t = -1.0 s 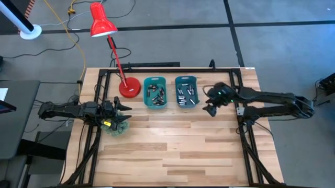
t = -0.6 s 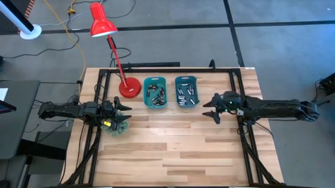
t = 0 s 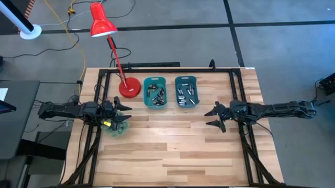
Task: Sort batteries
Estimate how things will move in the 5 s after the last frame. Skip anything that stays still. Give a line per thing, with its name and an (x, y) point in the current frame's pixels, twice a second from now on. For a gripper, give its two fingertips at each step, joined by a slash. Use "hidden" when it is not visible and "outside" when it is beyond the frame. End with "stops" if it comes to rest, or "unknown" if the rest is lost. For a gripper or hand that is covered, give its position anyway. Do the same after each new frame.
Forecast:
robot's right gripper: (206, 124)/(205, 116) (208, 119)/(206, 110) (211, 119)/(209, 110) (209, 120)/(208, 111) (207, 122)/(206, 112) stops

